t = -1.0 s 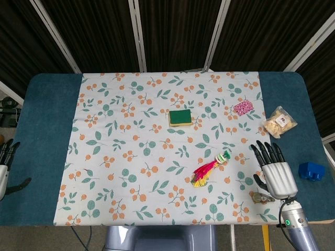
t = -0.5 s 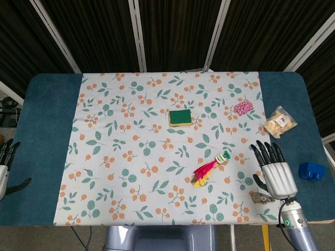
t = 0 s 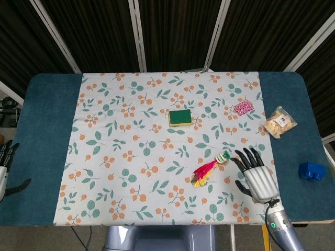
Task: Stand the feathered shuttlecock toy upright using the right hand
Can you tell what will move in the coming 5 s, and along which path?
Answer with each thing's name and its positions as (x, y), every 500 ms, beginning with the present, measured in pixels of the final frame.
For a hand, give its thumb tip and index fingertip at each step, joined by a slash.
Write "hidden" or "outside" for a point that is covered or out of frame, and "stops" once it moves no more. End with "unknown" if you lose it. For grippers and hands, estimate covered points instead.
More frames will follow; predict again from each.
feathered shuttlecock toy: (209, 170) (209, 170) (209, 170) (209, 170) (209, 170) (209, 169) (207, 169) (203, 168) (206, 161) (212, 154) (217, 149)
right robot hand: (236, 180)/(231, 158) (210, 184)/(206, 170) (201, 182)/(199, 170) (200, 179)/(199, 169) (201, 177)/(200, 168) (202, 174)/(200, 169) (200, 172)/(198, 168) (197, 168)/(196, 164) (201, 160)/(199, 157) (206, 151)/(205, 149) (213, 146)/(212, 143)

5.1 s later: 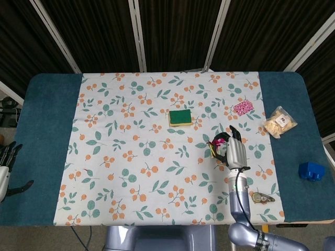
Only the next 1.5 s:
feathered shuttlecock toy: (218, 148) (222, 147) (227, 151) (229, 154)
right robot hand: (214, 145)/(213, 143) (221, 148)/(222, 144) (228, 153)/(234, 134) (235, 159)/(249, 130)

